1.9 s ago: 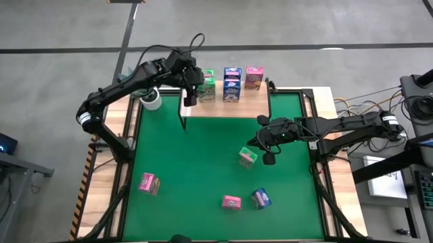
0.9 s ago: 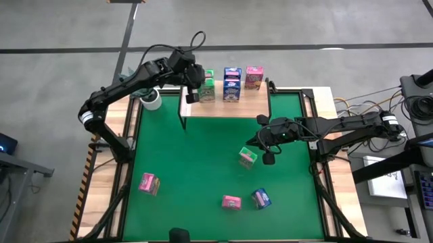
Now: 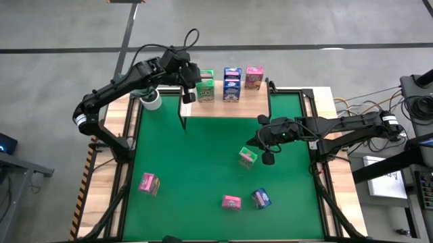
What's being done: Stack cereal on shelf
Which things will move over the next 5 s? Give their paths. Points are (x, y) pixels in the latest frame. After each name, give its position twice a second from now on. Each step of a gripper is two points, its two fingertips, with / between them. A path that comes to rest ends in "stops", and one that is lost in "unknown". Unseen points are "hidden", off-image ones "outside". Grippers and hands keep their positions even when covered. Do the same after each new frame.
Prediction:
green cereal box: (248, 158) (248, 158) (248, 158) (248, 158) (246, 159) (247, 158) (248, 158) (248, 158) (248, 158) (245, 154) (232, 135)
robot's left gripper: (200, 81)/(200, 81) (207, 112)/(207, 112) (199, 135)/(199, 135) (196, 135)/(196, 135) (197, 135)/(197, 135) (197, 135)/(197, 135) (197, 136)/(197, 136) (197, 136)/(197, 136) (197, 136)/(197, 136) (197, 136)/(197, 136) (193, 133)/(193, 133)
robot's right gripper: (246, 144)/(246, 144) (246, 151)/(246, 151) (252, 154)/(252, 154) (248, 155)/(248, 154) (247, 158)/(250, 147) (246, 161)/(250, 149) (248, 160)/(252, 149) (249, 163)/(253, 152) (248, 162)/(252, 153) (248, 161)/(250, 154) (239, 154)/(241, 146)

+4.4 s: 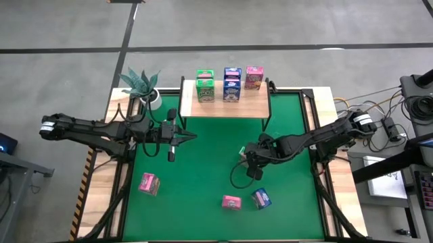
green cereal box: (248, 157) (234, 139) (221, 120) (215, 113) (212, 107) (208, 102) (208, 100) (209, 100) (208, 100) (206, 100) (204, 100)
robot's left gripper: (197, 136)/(197, 136) (195, 135)/(195, 135) (186, 124)/(186, 124) (177, 121)/(177, 121) stops
robot's right gripper: (248, 161)/(251, 154) (242, 158)/(244, 150) (226, 128)/(228, 119) (216, 108)/(218, 100) (214, 108)/(214, 100) (210, 108)/(212, 97) (211, 106)/(212, 93) (212, 99)/(213, 89) (224, 98)/(224, 97) (216, 95)/(216, 95) (214, 93)/(214, 93)

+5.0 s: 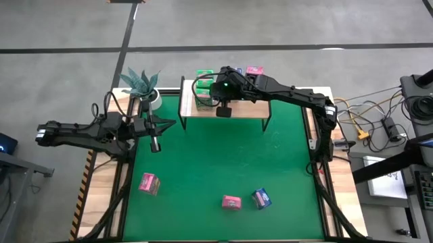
robot's left gripper: (176, 121)/(176, 121) (176, 121)/(176, 121) (177, 121)/(177, 121) (185, 114)/(185, 114) (189, 99)/(189, 99) (194, 99)/(194, 99) stops
robot's right gripper: (214, 93)/(214, 93) (210, 95)/(210, 94) (209, 129)/(209, 128) (216, 143)/(216, 143) (216, 124)/(216, 124) (218, 122)/(218, 122) (218, 121)/(218, 121) (221, 99)/(221, 99) (218, 94)/(218, 94) stops

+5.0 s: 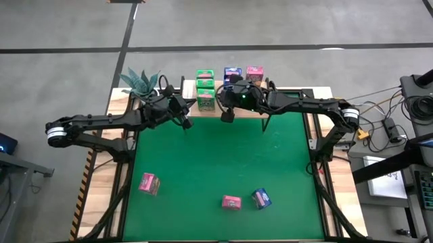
robot's right gripper: (216, 95)/(216, 95) (215, 95)/(215, 95) (215, 94)/(215, 94) (214, 96)/(214, 96) (214, 96)/(214, 96) (215, 97)/(215, 96) (216, 95)/(216, 95) (215, 94)/(215, 94) (218, 94)/(218, 94) (209, 107)/(209, 107) (210, 103)/(210, 103)

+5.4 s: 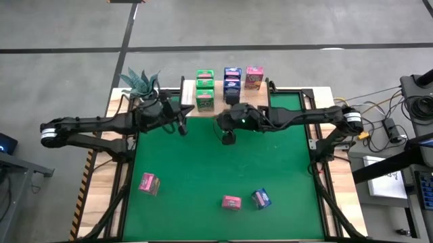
pink cereal box: (231, 203) (231, 203) (231, 203) (231, 203) (231, 203) (231, 203) (231, 203) (231, 204) (231, 198) (237, 158) (247, 113)
robot's left gripper: (194, 106)/(194, 106) (196, 137)/(196, 137) (195, 142)/(195, 142) stops
robot's right gripper: (214, 117)/(214, 117) (221, 163)/(221, 162) (227, 185)/(227, 185) (228, 204)/(228, 204) (231, 200)/(231, 200) (233, 204)/(233, 195) (234, 213)/(234, 196) (234, 211)/(234, 199) (233, 207)/(234, 199) (234, 169)/(234, 160) (252, 111)/(254, 103)

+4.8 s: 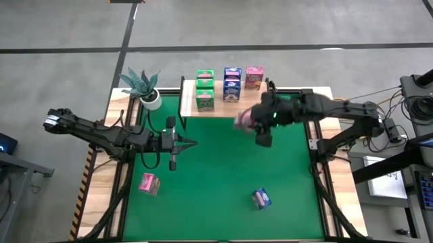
pink cereal box: (244, 122) (251, 101) (250, 99) (250, 98) (251, 95) (253, 92) stops
robot's left gripper: (197, 143)/(197, 143) (197, 139)/(197, 139) (195, 130)/(195, 130) stops
robot's right gripper: (248, 128)/(249, 120) (253, 105)/(255, 97) (252, 102)/(254, 94) (252, 100)/(255, 89) (254, 96)/(255, 89) (256, 93)/(258, 83) (256, 90)/(259, 79) (257, 98)/(258, 93) (261, 92)/(261, 92) (263, 89)/(263, 89) (263, 89)/(263, 89)

